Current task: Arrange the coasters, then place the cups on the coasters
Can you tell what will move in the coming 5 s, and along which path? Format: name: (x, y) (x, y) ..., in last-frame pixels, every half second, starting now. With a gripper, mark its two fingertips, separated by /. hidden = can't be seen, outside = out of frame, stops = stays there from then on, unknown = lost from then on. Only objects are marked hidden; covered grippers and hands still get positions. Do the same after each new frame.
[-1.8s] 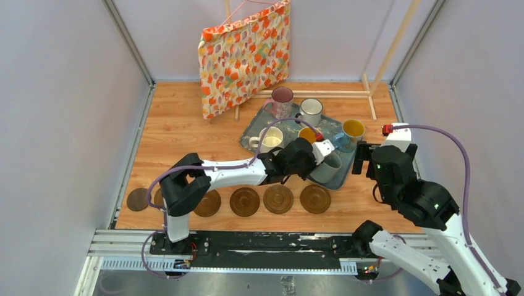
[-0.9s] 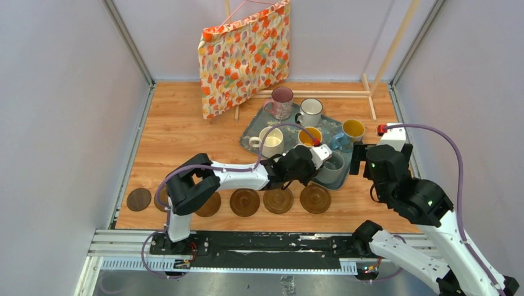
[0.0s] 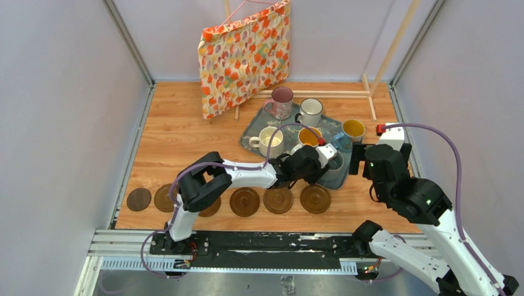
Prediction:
grey mug: (331, 165) (331, 165) (329, 167) (325, 178) (318, 190) (318, 194) stops
robot's left gripper: (316, 167)/(322, 175) (319, 170)/(321, 172) (316, 171)/(318, 173) (312, 182)/(314, 185) (304, 197)/(306, 200) (305, 198)/(306, 201) (306, 200)/(308, 203) (306, 201)/(308, 203) (307, 191)/(315, 203) (301, 166)/(313, 181) (294, 144)/(307, 155)

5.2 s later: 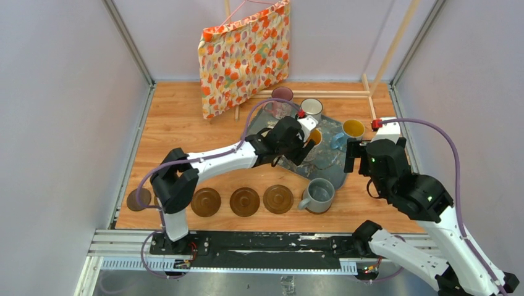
white patterned mug with orange interior: (309, 145) (309, 146) (309, 147) (309, 148) (302, 151) (285, 164) (280, 183) (280, 191) stops
robot's left gripper: (294, 144)/(306, 156) (296, 147)/(306, 157) (299, 150)/(302, 153) (297, 152)/(300, 155) (291, 156)/(294, 159) (273, 171)/(276, 174) (267, 192)/(271, 195) (267, 198)/(270, 201) stops

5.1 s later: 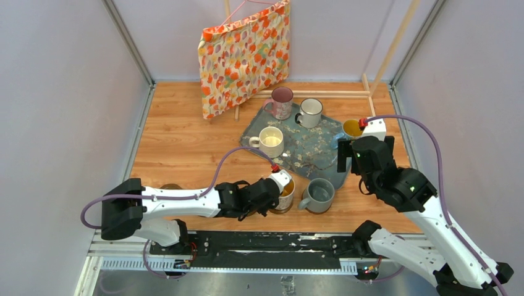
blue mug with yellow interior: (350, 136) (350, 136) (350, 136) (350, 136) (350, 136) (350, 136) (350, 136) (350, 136) (347, 136) (328, 137) (315, 142)
robot's left gripper: (269, 199)/(272, 202) (268, 200)/(271, 203) (267, 200)/(271, 204) (265, 189)/(279, 203) (270, 169)/(287, 185) (290, 148)/(307, 164) (297, 147)/(313, 164) (288, 153)/(303, 170) (286, 152)/(302, 169) (285, 146)/(301, 163) (292, 140)/(307, 156)
robot's right gripper: (343, 155)/(373, 153) (342, 155)/(372, 154) (342, 155)/(372, 154) (342, 155)/(372, 154) (342, 155)/(372, 154) (347, 155)/(377, 157) (364, 138)/(387, 152) (361, 113)/(375, 131) (350, 116)/(363, 132) (325, 119)/(340, 134) (313, 124)/(328, 139)

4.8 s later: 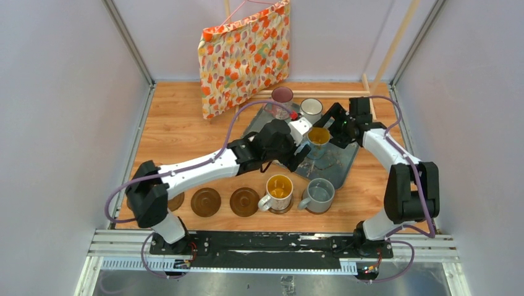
blue mug with yellow interior: (316, 142) (315, 143) (315, 143) (315, 143) (315, 143) (315, 138) (296, 127) (257, 136) (246, 169) (243, 184) (242, 192)
robot's left gripper: (288, 143)/(303, 159) (299, 137)/(312, 151) (300, 145)/(308, 154) (301, 147)/(306, 153) (302, 148)/(305, 151) (302, 142)/(305, 145) (285, 131)/(288, 133) (244, 144)/(248, 145) (231, 178)/(235, 179) (234, 194)/(238, 195) (233, 203)/(237, 204)
robot's right gripper: (314, 125)/(328, 140) (321, 123)/(338, 138) (344, 123)/(364, 138) (349, 127)/(370, 141) (352, 129)/(374, 142) (352, 129)/(374, 142) (349, 130)/(371, 143) (345, 134)/(368, 146) stops

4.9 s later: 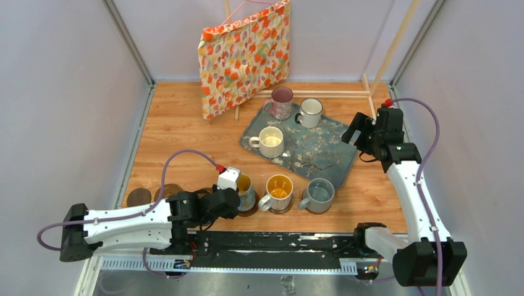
robot's left gripper: (233, 202)/(237, 204) (234, 204)/(238, 206) (235, 206)/(239, 208) (236, 208)/(239, 210) (234, 209)/(242, 213) (230, 198)/(248, 206) (228, 164)/(250, 173) (242, 131)/(261, 138) (260, 122)/(277, 129) (259, 131)/(275, 134) (257, 137)/(273, 139)

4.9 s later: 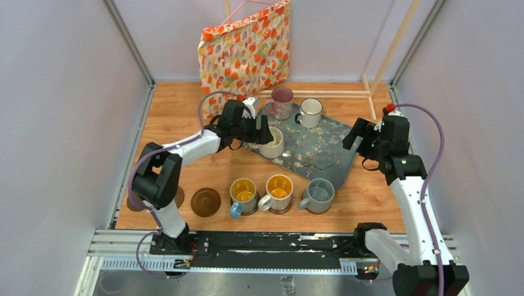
cream mug: (269, 141) (272, 143) (276, 144) (278, 145) (279, 145) (281, 145) (282, 144) (282, 143) (276, 137) (258, 132) (230, 148)
robot's left gripper: (257, 136)/(273, 139) (256, 141)/(272, 143) (261, 147)/(276, 151) (260, 143)/(271, 148) (264, 149)/(272, 155) (269, 150)/(273, 153) (271, 149)/(276, 153) (272, 152)/(275, 154) (269, 150)/(271, 152) (252, 141)/(255, 142) (226, 158)/(229, 159)

